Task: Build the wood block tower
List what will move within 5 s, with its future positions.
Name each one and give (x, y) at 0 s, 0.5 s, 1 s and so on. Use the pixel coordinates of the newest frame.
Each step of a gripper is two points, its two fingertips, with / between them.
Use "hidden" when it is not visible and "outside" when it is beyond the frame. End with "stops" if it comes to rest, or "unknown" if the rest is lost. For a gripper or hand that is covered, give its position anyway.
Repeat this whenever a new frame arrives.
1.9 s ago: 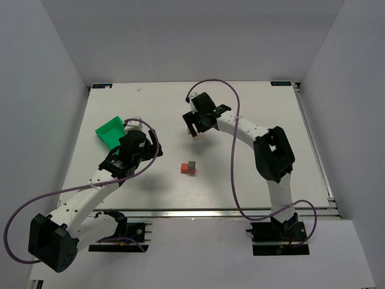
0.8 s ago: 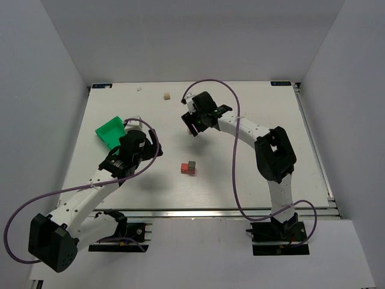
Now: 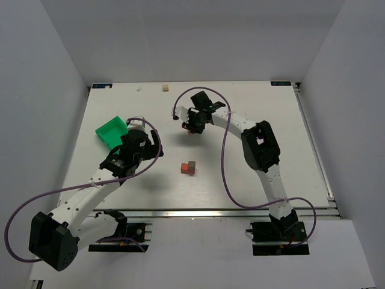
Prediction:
light wooden cylinder: (165, 88) (165, 86) (164, 85) (165, 87) (165, 89) (166, 91) (167, 94) (167, 99) (168, 105) (170, 113) (171, 120)
light wooden cube: (191, 130) (185, 122) (184, 143) (182, 143) (180, 145) (179, 145) (179, 134) (177, 131) hidden hidden hidden
robot's left gripper: (141, 148)/(160, 146) (146, 146)/(165, 146) (164, 143)/(178, 152) (174, 146)/(183, 157) (172, 142)/(180, 152) (176, 147)/(179, 151) (174, 132)/(179, 137) (167, 135)/(172, 139) (157, 157)/(162, 161) (154, 157)/(165, 165) (153, 151)/(167, 159)
robot's right gripper: (192, 132)/(193, 127) (186, 126)/(189, 121) (185, 148)/(187, 144) (183, 147)/(183, 143) (182, 152)/(181, 147) (181, 153)/(181, 148) (188, 153)/(194, 139) (211, 147)/(227, 138) (217, 153)/(233, 145) stops

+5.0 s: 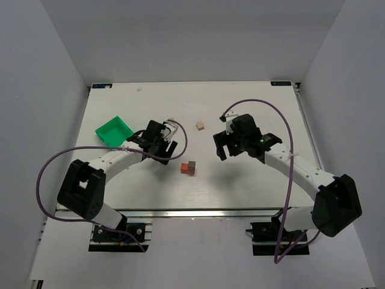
light wooden cylinder: (171, 121) (173, 131) (175, 142) (176, 154) (177, 166) (176, 175) (175, 185) (174, 195) (173, 206) (168, 213) (167, 213)
light wooden cube: hidden hidden hidden hidden (179, 134) (180, 146) (183, 154) (184, 161) (185, 162) stops
robot's left gripper: (153, 151)/(167, 159) (151, 153)/(161, 158) (156, 156)/(161, 158) (170, 148)/(174, 153) (178, 129)/(178, 135) (181, 141)/(181, 147) (183, 151)/(183, 156) (184, 157)/(184, 163) stops

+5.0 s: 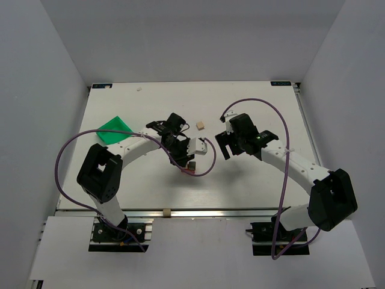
robot's left gripper: (185, 160)/(185, 166) (186, 161)/(186, 167) (186, 161)/(186, 168) (185, 161)/(184, 172) (179, 141)/(179, 160) (169, 126)/(169, 126) (170, 160)/(170, 160) (176, 162)/(176, 162) (177, 164)/(177, 164) stops
robot's right gripper: (224, 152)/(241, 144) (225, 153)/(241, 144) (225, 153)/(241, 144) (225, 153)/(241, 145) (221, 155)/(237, 146) (223, 154)/(223, 154) (208, 167)/(208, 167) (200, 164)/(200, 164) (197, 166)/(197, 166) stops

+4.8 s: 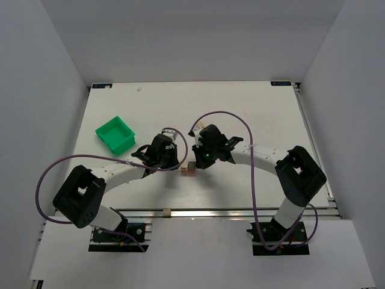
robot's left gripper: (179, 165)/(179, 165) (179, 165)/(179, 165) (179, 164)/(179, 164) (180, 163)/(180, 163) (180, 163)/(180, 163) (151, 162)/(169, 157) (153, 207)/(170, 203) (158, 216)/(173, 213) (166, 212)/(173, 211) (185, 187)/(191, 186) (191, 177)/(197, 177)
robot's right gripper: (196, 166)/(196, 166) (196, 167)/(196, 167) (195, 166)/(195, 166) (198, 161)/(199, 161) (201, 161)/(202, 160) (201, 167)/(215, 155) (209, 175)/(225, 165) (211, 175)/(227, 166) (212, 175)/(228, 166) (202, 186)/(209, 168) (195, 191)/(196, 172)

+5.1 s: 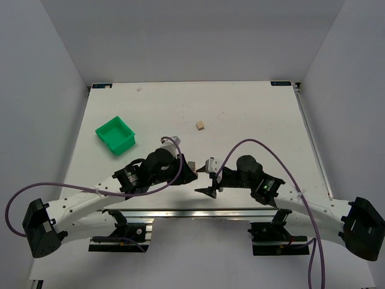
robot's left gripper: (191, 177)/(197, 176) (191, 177)/(197, 177) (191, 177)/(197, 177) (179, 174)/(196, 172) (149, 163)/(168, 154) (148, 156)/(166, 148) (147, 154)/(165, 147) stops
robot's right gripper: (194, 189)/(196, 172) (192, 183)/(193, 173) (191, 181)/(192, 174) (195, 181)/(197, 174) (186, 164)/(190, 158) (189, 169)/(192, 163) (186, 168)/(189, 162) stops

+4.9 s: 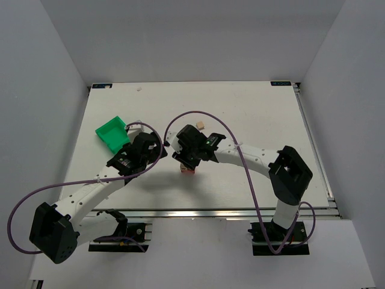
light wooden cube: (200, 125) (200, 125) (200, 125) hidden (200, 125) hidden (200, 125) (200, 137) (197, 158) (196, 164) (196, 162)
robot's left gripper: (145, 155)/(163, 148) (145, 155)/(163, 148) (145, 154)/(163, 148) (148, 152)/(167, 146) (153, 149)/(172, 146) (153, 149)/(172, 147) (153, 150)/(172, 148) (174, 151)/(188, 161) (190, 155)/(196, 171) (195, 160)/(197, 166) (194, 157)/(197, 162)
robot's right gripper: (186, 166)/(189, 160) (186, 168)/(191, 158) (182, 170)/(190, 154) (200, 135)/(214, 124) (199, 132)/(210, 124) (200, 127)/(205, 123) (200, 126)/(204, 123) (202, 136)/(204, 132) (201, 166)/(201, 161) (199, 169)/(199, 163) (197, 169)/(198, 153)

